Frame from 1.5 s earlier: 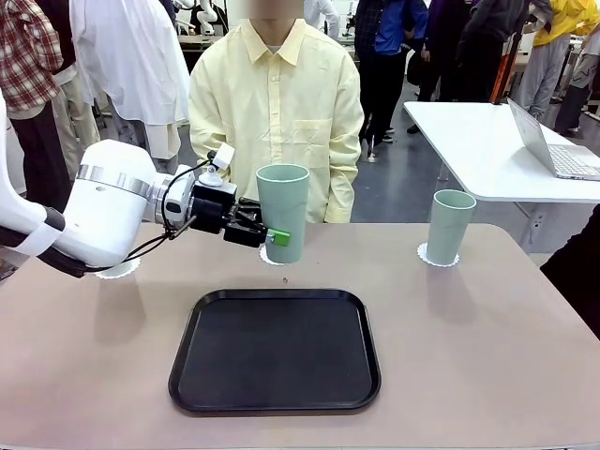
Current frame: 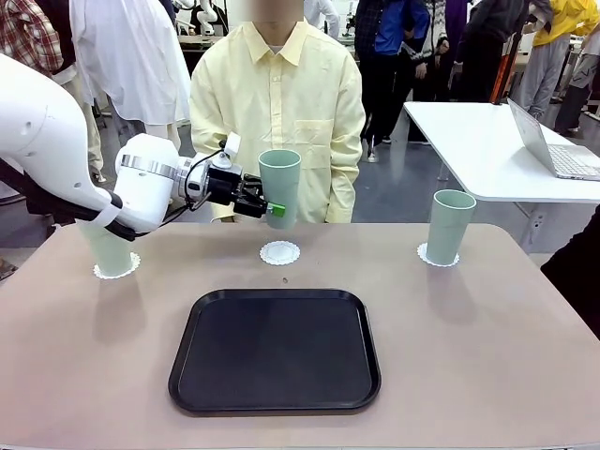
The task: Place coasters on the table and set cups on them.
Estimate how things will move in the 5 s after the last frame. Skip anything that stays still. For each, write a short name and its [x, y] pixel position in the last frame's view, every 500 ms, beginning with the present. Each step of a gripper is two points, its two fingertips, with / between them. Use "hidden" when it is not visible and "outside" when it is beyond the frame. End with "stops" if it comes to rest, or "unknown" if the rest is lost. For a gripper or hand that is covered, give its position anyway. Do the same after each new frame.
pale green cup: [279, 188] [280, 190] [277, 197] [278, 205] [279, 211] [279, 216] [279, 220] stops
robot's left gripper: [285, 212]/[287, 196] [286, 213]/[288, 198] [283, 219]/[284, 204] [283, 229]/[285, 213] [282, 236]/[285, 220] [283, 238]/[286, 222] [283, 241]/[286, 226] [283, 243]/[286, 228] [279, 247]/[283, 229] [261, 253]/[264, 233] [234, 232]/[229, 213]

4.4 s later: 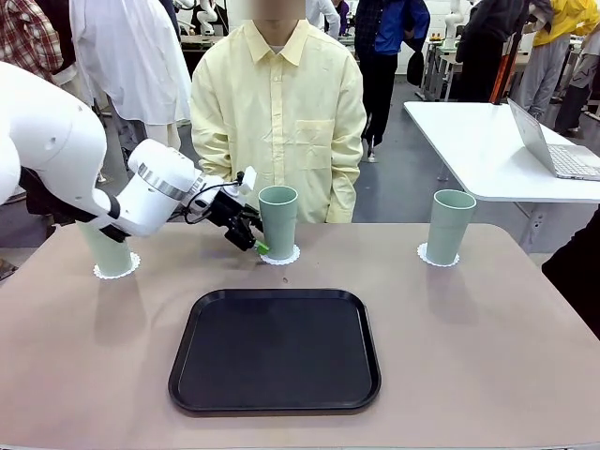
robot's left gripper: [267, 252]/[270, 233] [241, 238]/[239, 219] [209, 223]/[196, 203] [208, 224]/[193, 204] [208, 224]/[192, 205] [208, 224]/[192, 205] [195, 226]/[164, 218] [121, 245]/[80, 245] [104, 211]/[86, 232] [2, 170]/[18, 212] outside

